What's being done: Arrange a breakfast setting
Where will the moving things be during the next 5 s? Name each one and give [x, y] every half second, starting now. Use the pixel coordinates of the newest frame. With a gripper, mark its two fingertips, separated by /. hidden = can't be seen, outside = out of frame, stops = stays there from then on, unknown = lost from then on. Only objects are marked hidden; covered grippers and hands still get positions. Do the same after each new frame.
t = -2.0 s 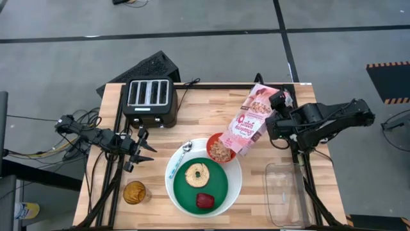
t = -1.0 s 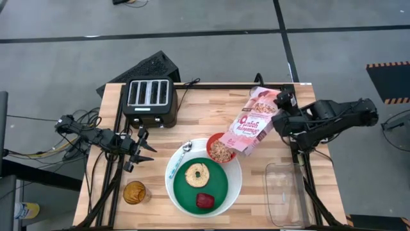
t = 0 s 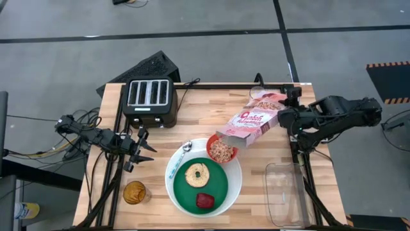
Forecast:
pink cereal bag: [253, 118] [246, 106] [239, 93] [231, 79] [224, 66] [221, 76] [217, 81] [218, 84] [218, 87] stops
robot's right gripper: [279, 110]/[279, 101] [272, 105]/[275, 95] [252, 92]/[259, 86] [232, 85]/[241, 82] [220, 95]/[229, 95] [215, 102]/[224, 103] [214, 106]/[222, 106] [213, 107]/[221, 108] [212, 108]/[222, 109] [209, 110]/[223, 111] [207, 111]/[223, 110]

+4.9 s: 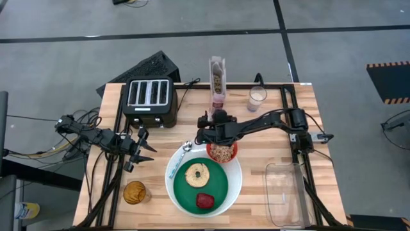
robot's right gripper: [207, 111]/[222, 111] [204, 113]/[220, 110] [210, 115]/[226, 108] [225, 121]/[235, 104] [253, 130]/[256, 112] [264, 143]/[262, 126] [264, 153]/[259, 136] [266, 163]/[258, 147] stops

